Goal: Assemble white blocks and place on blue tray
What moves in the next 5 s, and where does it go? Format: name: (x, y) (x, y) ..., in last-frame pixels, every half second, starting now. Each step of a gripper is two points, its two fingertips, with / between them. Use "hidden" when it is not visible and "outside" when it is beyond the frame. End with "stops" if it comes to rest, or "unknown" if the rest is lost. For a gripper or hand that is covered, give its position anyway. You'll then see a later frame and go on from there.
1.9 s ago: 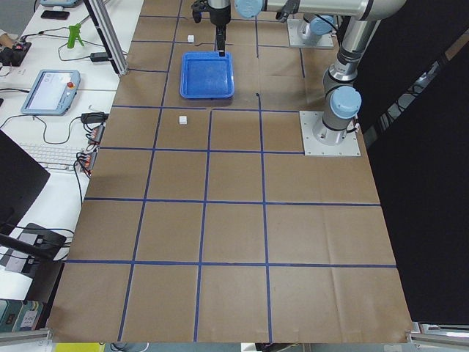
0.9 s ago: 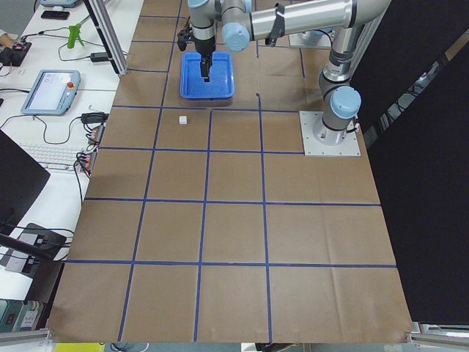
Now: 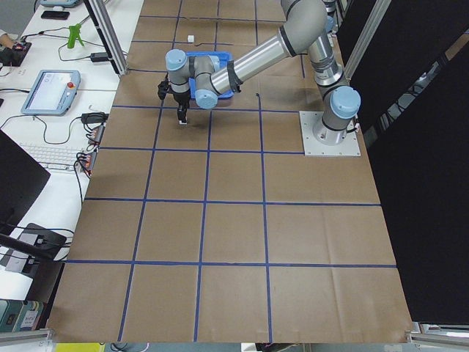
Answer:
white block: (183, 120) (183, 120) (183, 117) (194, 98) (206, 78) (212, 71) (212, 72) (213, 74) stops
robot's left gripper: (184, 121)/(187, 107) (185, 125)/(187, 114) (183, 121)/(185, 116) (187, 98)/(192, 94) (204, 73)/(210, 72) (209, 74)/(216, 73) (210, 75)/(216, 75) (211, 78)/(217, 77) (210, 79)/(218, 79) (205, 72)/(220, 71) (215, 54)/(232, 50)
robot's right gripper: outside outside outside outside (205, 13)/(189, 13) (198, 30)/(183, 29) (198, 37)/(183, 36) (197, 40)/(185, 39) (195, 41)/(187, 40) (194, 41)/(188, 40) (192, 37)/(186, 36)

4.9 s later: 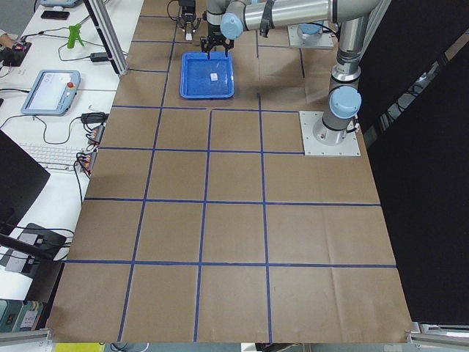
white block: (189, 37) (191, 30) (196, 35) (203, 48) (207, 58) (208, 66) (209, 70) (209, 71) (210, 72) stops
robot's left gripper: (213, 56)/(229, 53) (224, 46)/(240, 39) (218, 51)/(225, 39) (219, 50)/(218, 35) stops
robot's right gripper: (192, 38)/(186, 38) (194, 30)/(188, 30) (205, 38)/(199, 37) (210, 55)/(203, 54) (210, 68)/(204, 67) (211, 71)/(205, 70) (213, 72)/(207, 71) (214, 74)/(208, 73) stops

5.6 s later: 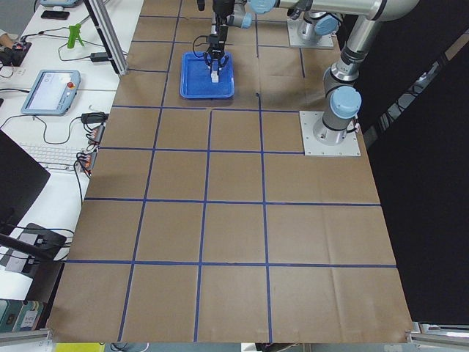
robot's right gripper: (218, 76)/(212, 76) (219, 77)/(213, 76) (218, 77)/(212, 76) (218, 77)/(212, 76) (219, 77)/(212, 76) (220, 77)/(211, 75) (219, 71)/(204, 68) (214, 51)/(200, 46) (216, 23)/(206, 17) outside outside

